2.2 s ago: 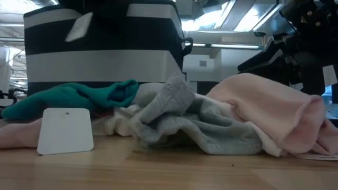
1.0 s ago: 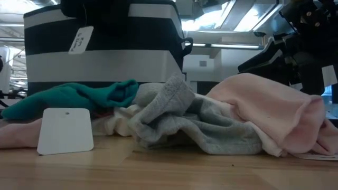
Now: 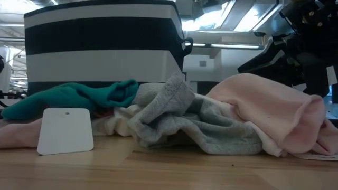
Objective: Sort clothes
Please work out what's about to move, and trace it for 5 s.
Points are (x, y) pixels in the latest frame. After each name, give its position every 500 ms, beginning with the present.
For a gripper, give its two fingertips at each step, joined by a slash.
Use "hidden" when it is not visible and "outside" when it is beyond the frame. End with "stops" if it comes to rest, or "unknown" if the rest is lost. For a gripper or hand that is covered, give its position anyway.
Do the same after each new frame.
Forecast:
teal garment with tag: (71, 100) (71, 100) (71, 100) (71, 100) (71, 100) (71, 100) (71, 100) (71, 100) (73, 100) (74, 103) (73, 78)
light pink garment: (31, 131) (31, 131) (31, 131) (31, 131) (31, 131) (31, 131) (31, 131) (31, 131) (31, 131) (37, 135) (38, 132)
very pale pink garment: (256, 123) (256, 123) (256, 123) (256, 123) (256, 123) (256, 123) (256, 123) (256, 123) (256, 123) (268, 124) (268, 124)
gray garment: (189, 119) (189, 119) (189, 119) (189, 119) (189, 119) (189, 119) (189, 119) (189, 119) (189, 119) (198, 120) (198, 120)
left gripper: outside outside outside outside outside outside outside (43, 24)/(52, 31) (45, 101)/(75, 95) (43, 108)/(54, 107) (50, 64)/(59, 63)
right gripper: (238, 69)/(240, 75) (238, 70)/(240, 75) (238, 70)/(240, 75) (239, 68)/(239, 75) (240, 61)/(238, 71) (226, 59)/(223, 69) (237, 66)/(244, 75) (248, 75)/(256, 82) (243, 75)/(255, 84) stops

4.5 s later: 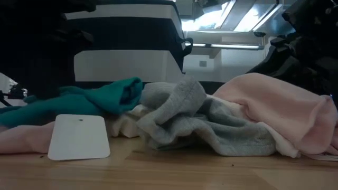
teal garment with tag: (74, 103) (73, 78) (84, 28) hidden hidden hidden hidden hidden hidden hidden hidden
left gripper: (43, 108)/(54, 107) (50, 64)/(59, 63) outside outside outside outside outside outside outside (55, 32)/(67, 34) (63, 69)/(77, 70)

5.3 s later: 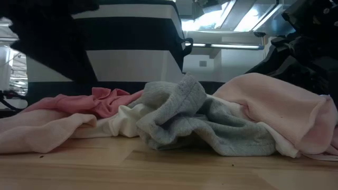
dark pink garment: (89, 105) (102, 89) (116, 74) (129, 58) (162, 3) hidden hidden hidden hidden hidden hidden
left gripper: (84, 89)/(96, 85) outside outside outside outside outside outside outside outside (86, 13)/(93, 14) (54, 68)/(78, 69)

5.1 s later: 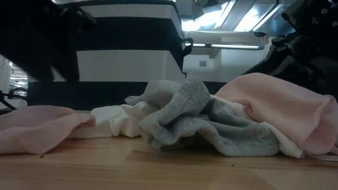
light pink garment: (38, 129) (38, 131) (40, 129) (53, 92) (118, 34) hidden hidden hidden hidden hidden hidden
white garment: (115, 121) (115, 121) (115, 121) (115, 116) (109, 116) (105, 119) stops
left gripper: (46, 82)/(74, 82) (24, 125)/(56, 117) (33, 126)/(49, 123) (47, 66)/(57, 64) outside outside outside outside outside outside (1, 16)/(7, 11)
right gripper: (240, 75)/(253, 84) (240, 75)/(253, 84) (240, 75)/(253, 84) (240, 75)/(253, 84) (240, 75)/(253, 84) (240, 75)/(253, 84) (240, 75)/(253, 84) (240, 75)/(253, 84) (225, 60)/(238, 70) (239, 58)/(258, 61) (250, 58)/(275, 54)

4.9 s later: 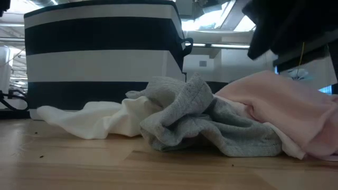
peach pink garment with tag: (288, 111) (288, 110) (258, 89) (223, 65) (169, 34) hidden (181, 2) (180, 2) hidden hidden hidden
right gripper: (251, 56)/(276, 52) (248, 70)/(272, 67) outside outside outside outside outside outside outside outside outside

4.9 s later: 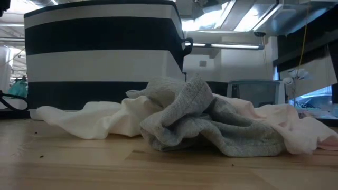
very pale pink garment: (279, 124) (279, 124) (279, 124) (276, 122) (267, 106) (237, 64) (181, 26) hidden hidden hidden hidden
right gripper: outside (224, 34)/(253, 32) (250, 77)/(283, 78) (256, 108)/(290, 119) (259, 90)/(281, 95) (255, 49)/(268, 50) outside outside (158, 13)/(172, 11) (162, 15)/(176, 13) outside

